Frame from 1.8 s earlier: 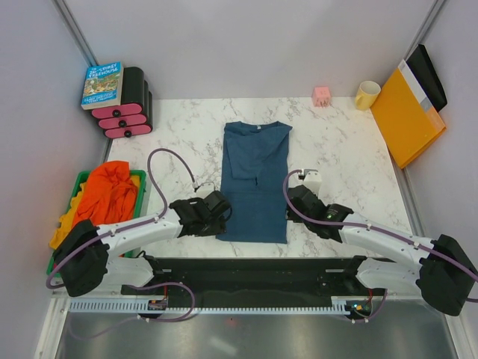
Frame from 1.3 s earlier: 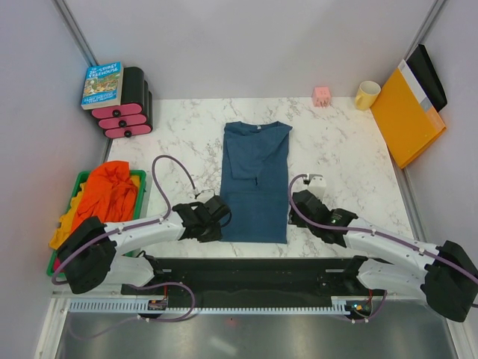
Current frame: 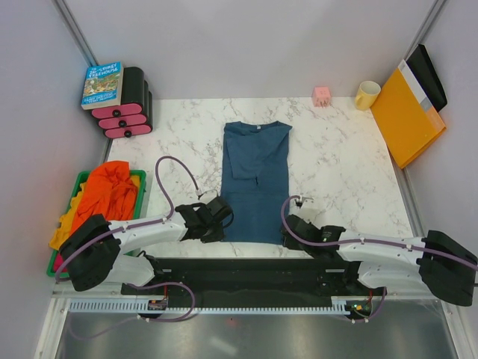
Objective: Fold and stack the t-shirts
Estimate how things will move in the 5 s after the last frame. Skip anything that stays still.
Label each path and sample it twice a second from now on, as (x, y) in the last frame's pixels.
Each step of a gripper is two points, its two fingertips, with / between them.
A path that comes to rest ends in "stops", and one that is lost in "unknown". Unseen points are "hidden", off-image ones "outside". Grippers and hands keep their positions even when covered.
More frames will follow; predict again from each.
blue t-shirt: (255, 182) (259, 187) (262, 183) (262, 167) (262, 164) (261, 160) (261, 158) (261, 161) (257, 181) stops
robot's left gripper: (220, 238)/(220, 238) (223, 244)/(223, 244) (235, 220)/(235, 220) (226, 171)/(226, 171) (239, 133)/(239, 133) (239, 128)/(239, 128) (230, 132)/(240, 131) (241, 171)/(243, 171) (232, 196)/(235, 196) (239, 171)/(246, 171) (236, 181)/(242, 181)
robot's right gripper: (283, 239)/(287, 239) (286, 250)/(286, 250) (281, 219)/(281, 219) (298, 168)/(298, 168) (296, 141)/(296, 141) (292, 139)/(292, 139) (277, 127)/(294, 131) (276, 165)/(276, 165) (273, 190)/(273, 190) (274, 167)/(274, 167) (283, 159)/(283, 159)

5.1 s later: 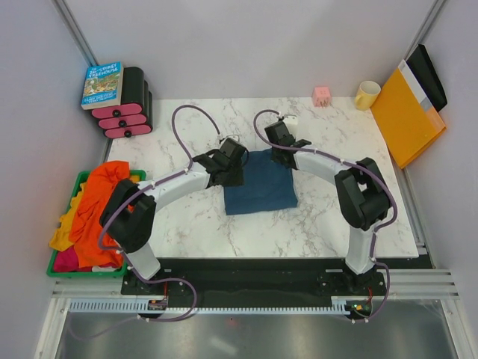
robot's left gripper: (236, 182)/(242, 182) (234, 188)/(239, 187) (231, 184)/(238, 183) (229, 200)/(234, 200) (227, 187)/(235, 186) (191, 172)/(201, 170) (228, 201)/(236, 203) (232, 216)/(240, 218) (232, 218)/(240, 220) (236, 224)/(242, 225) (253, 204)/(261, 205)
robot's right gripper: (281, 155)/(281, 155) (279, 158)/(279, 158) (284, 162)/(285, 163) (281, 198)/(281, 198) (275, 168)/(291, 168) (314, 156)/(343, 158) (339, 181)/(365, 186) (331, 173)/(356, 174) (323, 174)/(347, 174) (325, 169)/(348, 169) (324, 169)/(348, 169)

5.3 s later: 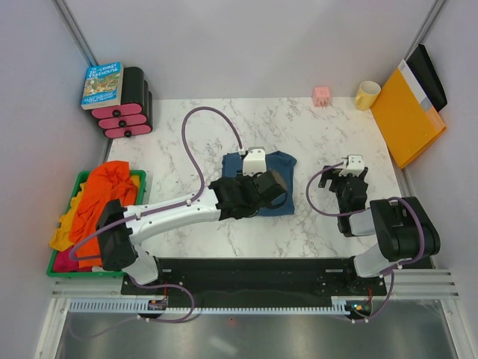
blue t-shirt: (258, 185) (258, 185) (258, 185) (258, 185) (257, 186) (255, 188) (252, 190) (259, 189) (288, 181) (323, 165) (345, 155)
robot's left gripper: (253, 192)/(267, 192) (229, 188)/(247, 186) (234, 183)/(250, 180) (229, 188)/(244, 185) (230, 186)/(246, 184) (231, 184)/(246, 183) (231, 185)/(246, 183) (230, 188)/(244, 186) (229, 186)/(244, 185) (231, 201)/(246, 200) (235, 209)/(250, 209)
robot's right gripper: (323, 169)/(347, 169) (310, 130)/(332, 123) (299, 180)/(316, 175) (282, 191)/(296, 186) (277, 178)/(292, 175) (278, 182)/(290, 180) (280, 189)/(286, 188) (287, 189)/(287, 189) (320, 174)/(320, 174) (354, 161)/(354, 161) (374, 149)/(374, 149)

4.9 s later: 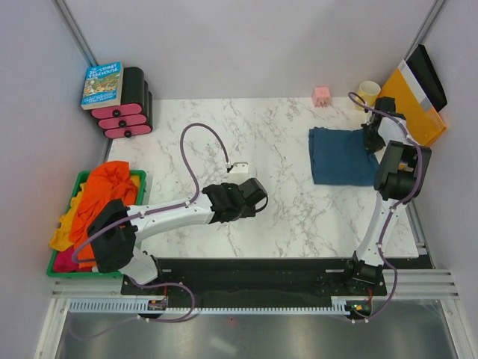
blue t-shirt: (344, 157) (349, 150) (350, 149) (347, 152) (347, 153) (356, 164) (375, 201) (374, 208) (374, 208) (377, 205) (380, 202)
robot's left gripper: (235, 207)/(250, 207) (239, 210)/(254, 210) (240, 211)/(255, 211) (245, 214)/(262, 215) (251, 217)/(267, 219) (251, 221)/(267, 222) (253, 222)/(269, 223) (255, 222)/(273, 224) stops
robot's right gripper: (372, 153)/(372, 153) (379, 143)/(379, 143) (381, 146)/(381, 146) (371, 149)/(389, 150) (358, 155)/(370, 156) (366, 173)/(378, 173) (391, 213)/(404, 214) (391, 210)/(408, 214) (383, 196)/(383, 196) (386, 193)/(387, 194) (378, 179)/(389, 181)

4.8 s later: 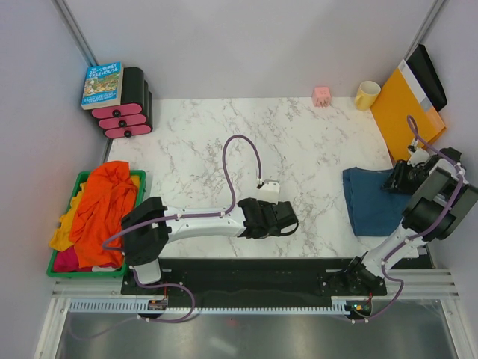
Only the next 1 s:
robot's left gripper: (256, 223)/(273, 226) (259, 223)/(278, 225) (261, 199)/(280, 203)
robot's right gripper: (382, 187)/(389, 190) (352, 168)/(366, 164) (301, 123)/(321, 111)

